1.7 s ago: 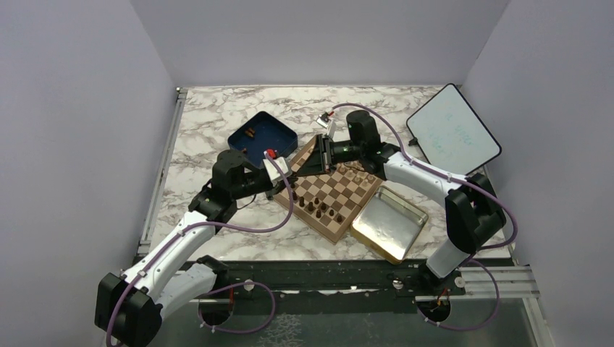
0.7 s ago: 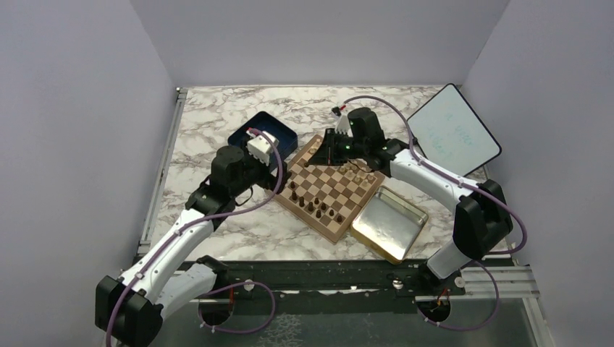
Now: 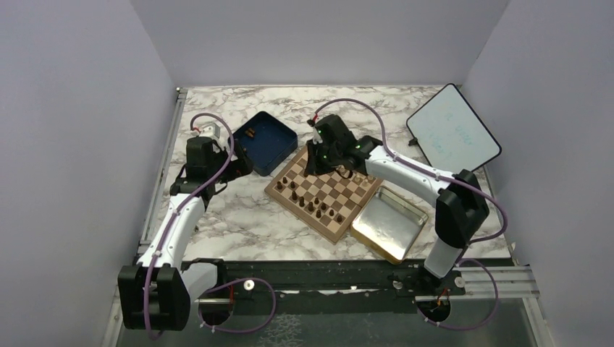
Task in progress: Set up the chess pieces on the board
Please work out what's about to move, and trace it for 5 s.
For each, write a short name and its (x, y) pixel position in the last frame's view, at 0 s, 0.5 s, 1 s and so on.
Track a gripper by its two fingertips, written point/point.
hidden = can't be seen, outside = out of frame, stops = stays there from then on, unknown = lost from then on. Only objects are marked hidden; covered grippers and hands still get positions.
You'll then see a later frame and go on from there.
dark chess piece: (305, 174) hidden hidden (308, 194) stops
robot's left gripper: (229, 170)/(253, 163) (223, 175)/(248, 166) (220, 174)/(245, 165) (220, 174)/(245, 165) (220, 175)/(245, 166) (220, 175)/(245, 166) (220, 175)/(245, 166) (221, 175)/(245, 166) (221, 176)/(246, 168) (224, 149)/(245, 142) (241, 130)/(252, 125)
robot's right gripper: (307, 172)/(308, 172) (303, 184)/(305, 183) (310, 190)/(312, 189) (309, 192)/(311, 192) (308, 194)/(310, 193) (307, 195)/(310, 193) (305, 195)/(309, 194) (302, 195)/(309, 191) (302, 186)/(313, 181) (305, 175)/(324, 167) (310, 174)/(328, 166)

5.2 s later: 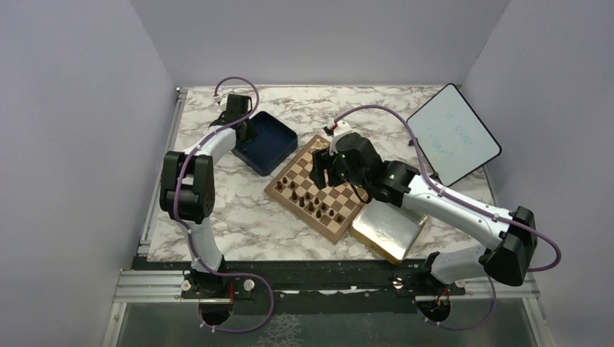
robot's left gripper: (244, 137)/(251, 134) (245, 135)/(250, 132) (248, 137)/(252, 135) (250, 137)/(251, 136) (254, 140)/(254, 140) (262, 138)/(262, 138) (287, 170)/(287, 170) (296, 188)/(296, 188) (298, 198)/(298, 198) stops
robot's right gripper: (310, 175)/(328, 167) (311, 176)/(329, 168) (312, 176)/(330, 167) (312, 176)/(330, 167) (314, 177)/(331, 168) (317, 180)/(333, 167) (318, 199)/(325, 182) (310, 199)/(311, 180) (308, 198)/(306, 178) (304, 201)/(301, 186) (302, 197)/(301, 192)

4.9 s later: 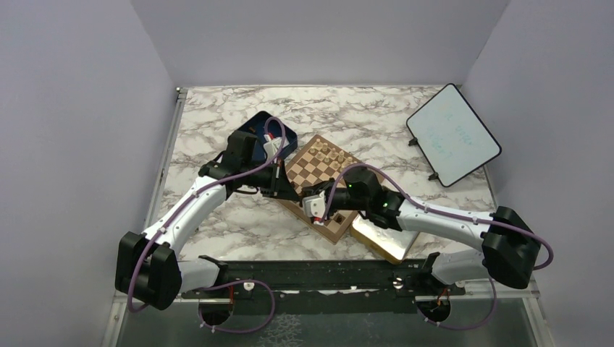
dark chess piece: (301, 200) (300, 192) (301, 186) (301, 180) (288, 179) (278, 179) (286, 189) stops
robot's left gripper: (300, 198)/(300, 198) (298, 190)/(298, 190) (296, 183)/(296, 183) (297, 181)/(297, 181) (281, 169)/(281, 169) (281, 180)/(281, 180) (284, 188)/(284, 188) stops
robot's right gripper: (302, 196)/(301, 192) (300, 192)/(300, 187) (298, 188)/(300, 184) (299, 190)/(302, 183) (310, 210)/(321, 181) (322, 208)/(336, 180) (324, 206)/(340, 179) stops

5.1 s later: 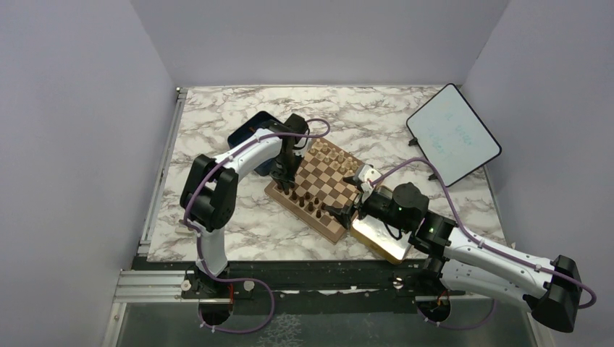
robot's left gripper: (287, 190)/(288, 190) (283, 189)/(288, 191) (284, 175)/(293, 178) (267, 141)/(281, 145) (247, 121)/(254, 119) (253, 127)/(256, 126) (251, 130)/(253, 129) (251, 132)/(253, 131) (254, 131)/(254, 131) (257, 138)/(257, 138) (263, 134)/(263, 134)
robot's right gripper: (325, 206)/(342, 179) (325, 206)/(342, 180) (324, 207)/(340, 181) (322, 200)/(340, 176) (326, 198)/(346, 175) (326, 199)/(346, 176) (326, 200)/(345, 177) (326, 200)/(346, 177) (327, 201)/(347, 178) (328, 200)/(348, 178) (333, 190)/(357, 171)

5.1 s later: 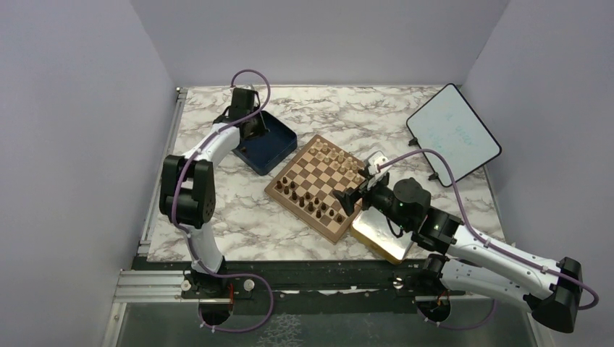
dark chess piece: (265, 133) (278, 149) (300, 183) (311, 197) (313, 202) (314, 202) (314, 203) (314, 200) (311, 192) (310, 182) (310, 176)
robot's left gripper: (265, 132)/(265, 132) (278, 150)/(278, 150) (303, 182)/(303, 182) (309, 198)/(309, 198) (311, 200)/(311, 200) (311, 201)/(311, 201) (311, 203)/(311, 203) (311, 202)/(311, 202) (306, 180)/(312, 182) (300, 170)/(309, 174) (304, 172)/(311, 174)
robot's right gripper: (334, 190)/(357, 170) (326, 197)/(339, 172) (318, 208)/(320, 183) (315, 206)/(315, 189) (313, 205)/(313, 189) (310, 203)/(309, 193) (311, 204)/(310, 197) (310, 202)/(310, 199) (307, 197)/(307, 194) (307, 182)/(309, 179) (306, 177)/(308, 175)

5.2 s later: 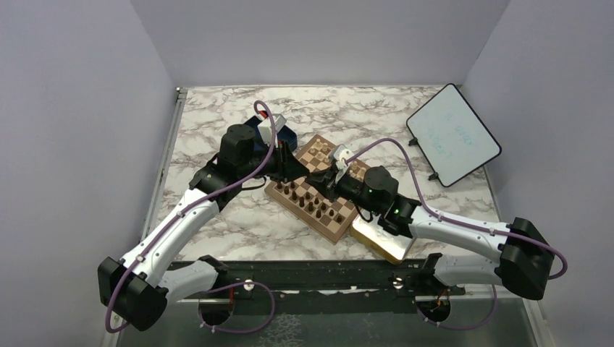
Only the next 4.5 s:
dark chess piece: (309, 175) (309, 175) (311, 177) (292, 177) hidden hidden hidden (300, 190) stops
robot's left gripper: (307, 170)/(310, 171) (308, 172)/(309, 173) (305, 174)/(305, 174) (288, 174)/(288, 174) (298, 175)/(298, 175) (301, 183)/(301, 183) (300, 186)/(300, 186) stops
robot's right gripper: (306, 177)/(308, 175) (307, 176)/(309, 174) (305, 183)/(316, 170) (325, 188)/(348, 169) (335, 189)/(359, 173) stops

